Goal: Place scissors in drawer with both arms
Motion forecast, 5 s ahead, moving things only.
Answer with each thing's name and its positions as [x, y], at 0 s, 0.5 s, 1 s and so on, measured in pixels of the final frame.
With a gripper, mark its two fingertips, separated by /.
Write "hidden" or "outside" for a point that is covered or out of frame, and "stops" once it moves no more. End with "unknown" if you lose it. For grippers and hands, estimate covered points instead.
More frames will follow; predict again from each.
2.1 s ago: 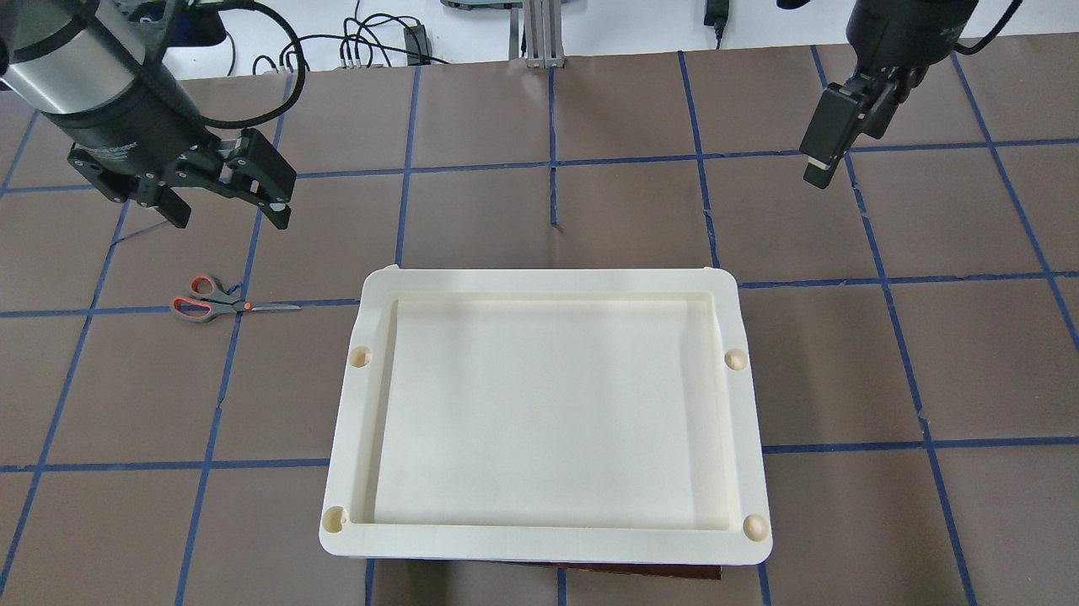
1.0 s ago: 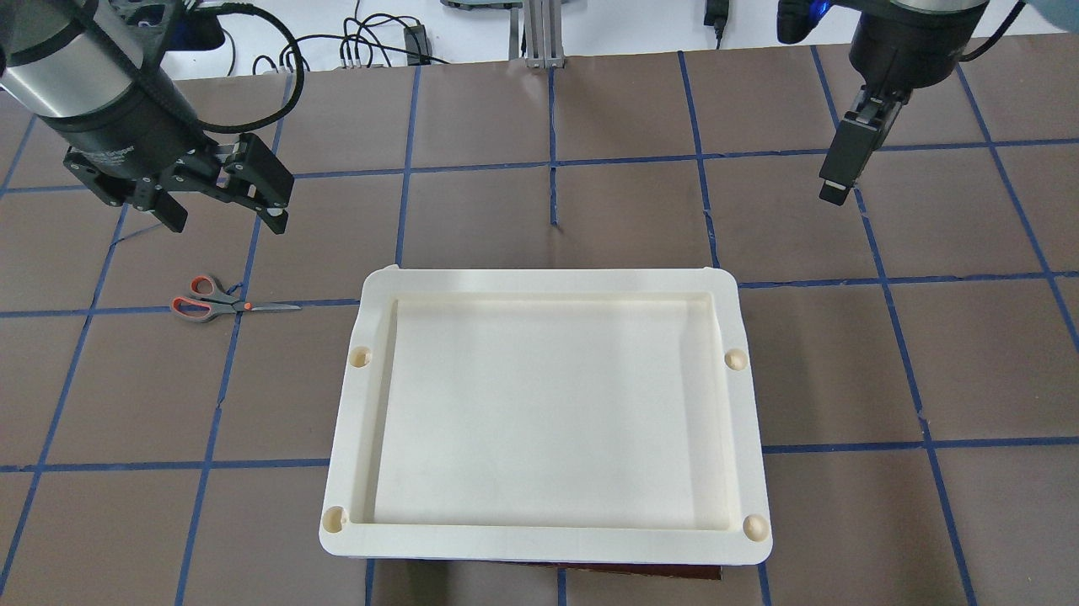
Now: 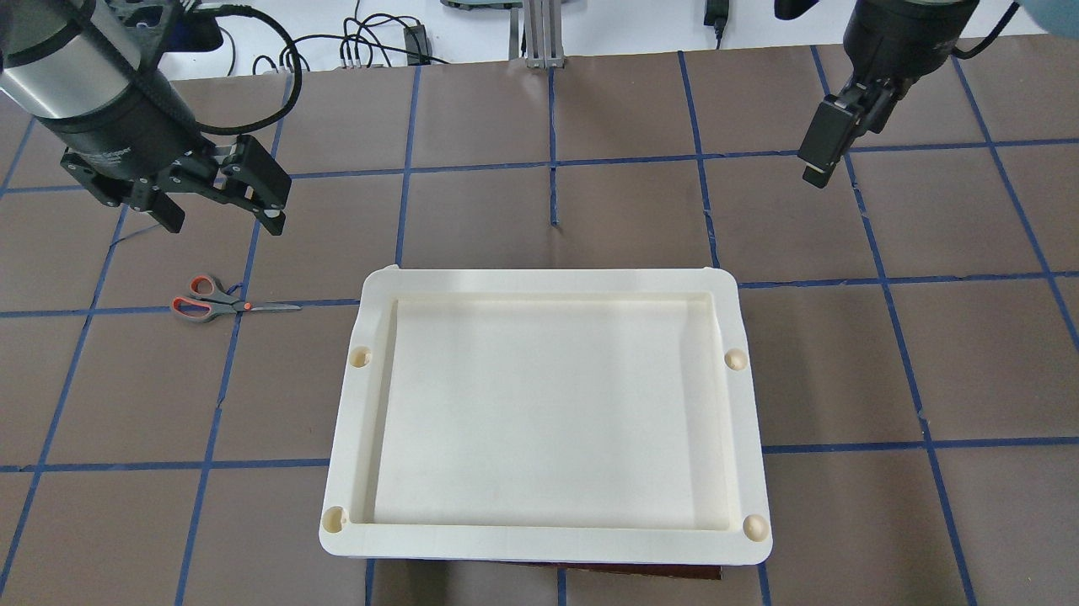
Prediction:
robot's left gripper: [186, 225]/[277, 226] [186, 224]/[277, 226] [186, 228]/[275, 232] [199, 246]/[271, 264] [187, 242]/[232, 276] [198, 254]/[217, 301] [205, 280]/[206, 330] [218, 285]/[206, 336] [231, 288]/[218, 340] [243, 287]/[233, 332] [238, 294]/[231, 324]
robot's right gripper: [817, 184]/[868, 134] [788, 156]/[853, 115] [775, 149]/[859, 124] [768, 152]/[857, 136] [724, 155]/[800, 128] [654, 155]/[711, 119] [607, 177]/[645, 131] [578, 244]/[603, 197] [561, 280]/[581, 234] [566, 304]/[584, 258] [570, 320]/[588, 275]

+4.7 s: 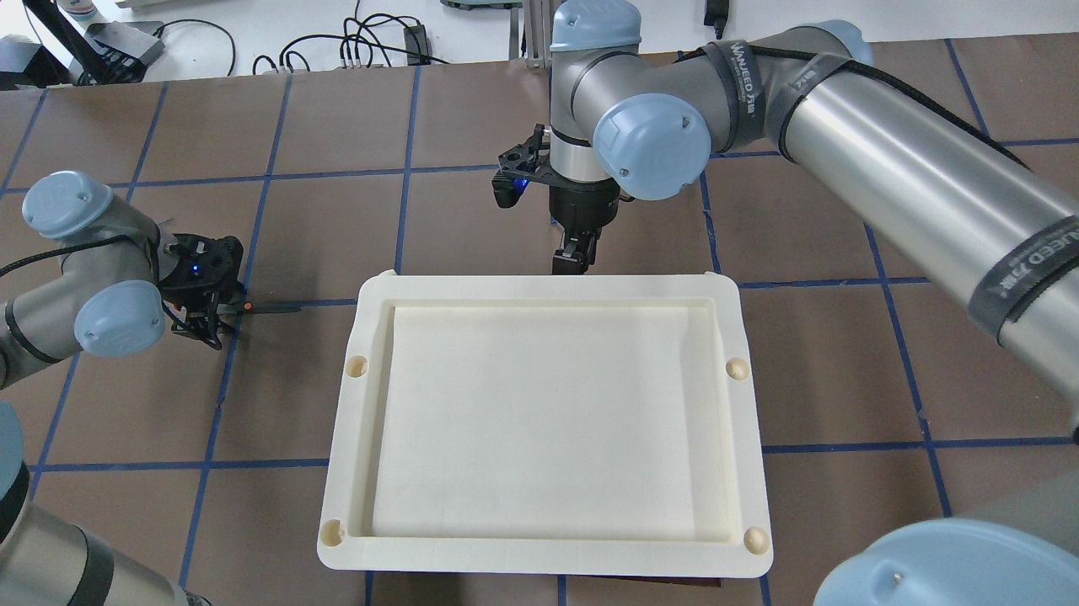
scissors with orange and grey handles: [231, 301] [227, 303] [225, 302] [223, 299] [219, 294] [210, 282] [211, 269] [214, 256] [215, 247] stops
wooden drawer with white handle: hidden hidden hidden hidden [553, 382] [553, 368] [554, 351] [554, 333] [555, 319] [555, 312] [555, 302]
robot's left gripper: [243, 289]/[233, 330] [237, 298]/[232, 319] [235, 297]/[231, 315] [234, 295]/[230, 313] [231, 290]/[227, 308] [219, 275]/[216, 293] [219, 255]/[217, 273] [223, 246]/[221, 265] stops
robot's right gripper: [567, 310]/[586, 265] [570, 323]/[589, 278] [573, 320]/[590, 276] [575, 304]/[592, 261] [574, 290]/[590, 247] [574, 273]/[589, 230] [572, 258]/[587, 217] [572, 240]/[587, 200] [576, 226]/[592, 186] [576, 216]/[592, 176] [576, 208]/[592, 169]

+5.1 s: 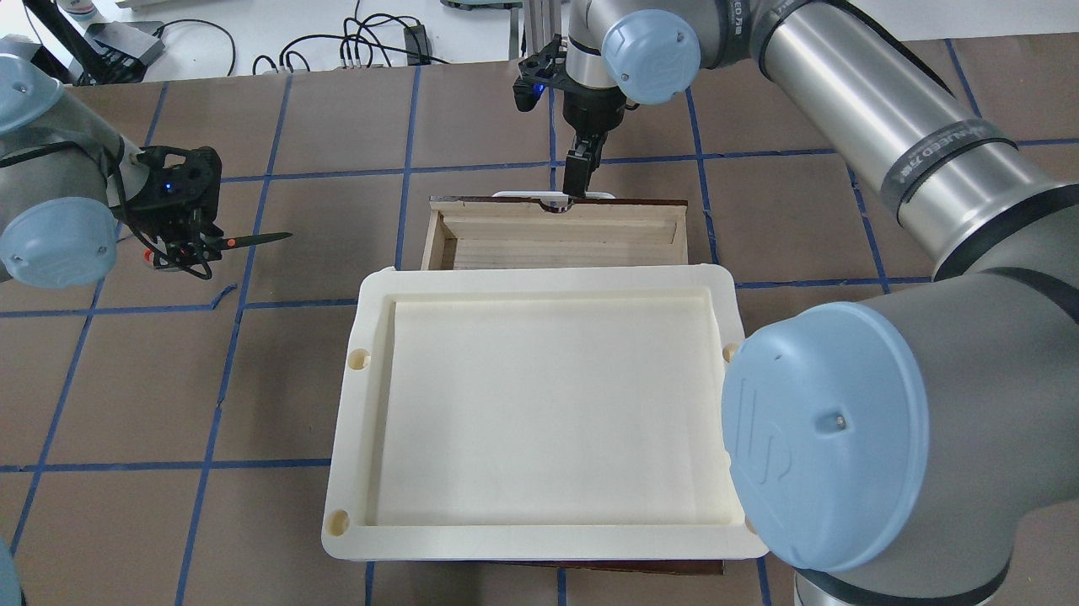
scissors with orange and grey handles: [212, 242] [209, 241] [207, 240] [218, 234] [292, 206] [387, 189] [493, 217] [516, 225] [530, 247] [537, 271] [538, 273]
robot's left gripper: [222, 239]/[220, 258] [220, 236]/[218, 255] [218, 236]/[216, 256] [215, 231]/[213, 251] [262, 186]/[260, 207] [394, 180]/[394, 202] [499, 208]/[501, 229] [531, 224]/[534, 244] [534, 245]/[537, 264] [538, 256]/[541, 277] [521, 215]/[530, 271]
robot's right gripper: [576, 208]/[592, 168] [575, 201]/[591, 162] [578, 195]/[594, 157] [579, 184]/[597, 144] [618, 145]/[640, 101] [751, 138]/[790, 95] [828, 162]/[896, 131] [839, 146]/[926, 130] [820, 139]/[909, 123] [808, 142]/[898, 126] [791, 146]/[883, 134]

